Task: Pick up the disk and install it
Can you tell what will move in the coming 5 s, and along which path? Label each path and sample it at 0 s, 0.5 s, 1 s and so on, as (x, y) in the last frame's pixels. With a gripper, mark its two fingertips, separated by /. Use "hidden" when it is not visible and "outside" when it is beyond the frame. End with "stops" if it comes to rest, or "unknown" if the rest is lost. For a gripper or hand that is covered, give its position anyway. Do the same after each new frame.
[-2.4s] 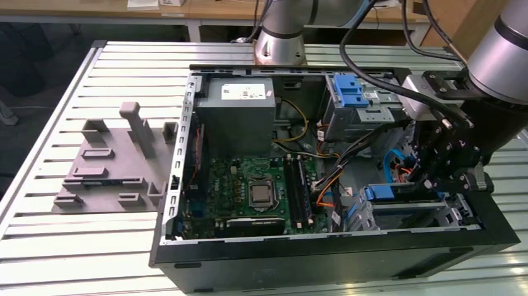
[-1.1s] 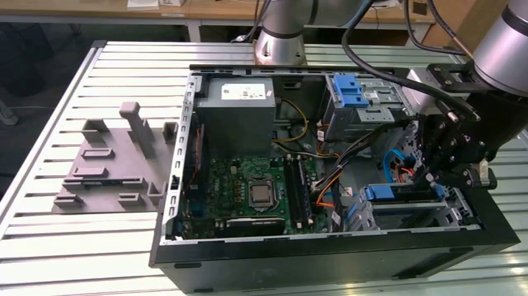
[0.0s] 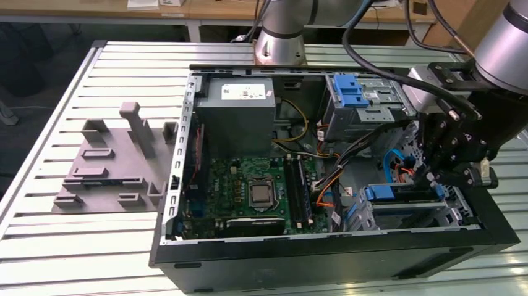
gripper: (420, 181)/(420, 182) (421, 181)/(421, 181) (423, 179)/(423, 179) (423, 178)/(423, 179) (424, 177)/(424, 177) (423, 176)/(423, 177) (420, 175)/(421, 175) (418, 174)/(419, 174) (418, 170)/(418, 171) (416, 166)/(417, 166) (414, 163)/(415, 163)

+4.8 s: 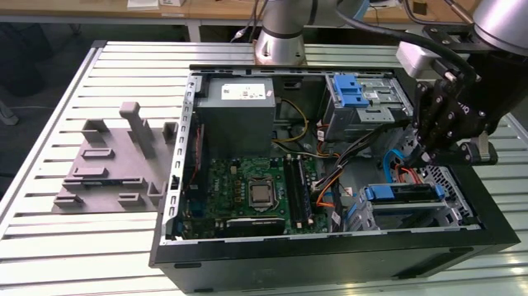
gripper: (415, 164)/(416, 164) (413, 161)/(413, 162) (412, 158)/(412, 159) (410, 154)/(412, 160) (408, 152)/(412, 161) (406, 153)/(411, 162) (405, 155)/(409, 164) (404, 156)/(408, 165) (405, 159)/(407, 163) stops

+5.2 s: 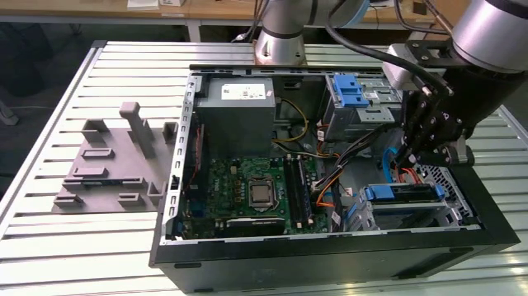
black power connector with red wires: (402, 169) (402, 172) (403, 175) (403, 177) (403, 179) stops
gripper: (402, 160)/(403, 164) (403, 166)/(404, 170) (404, 169)/(405, 173) (405, 176)/(406, 179) (405, 178)/(406, 181) (405, 179)/(407, 182) stops

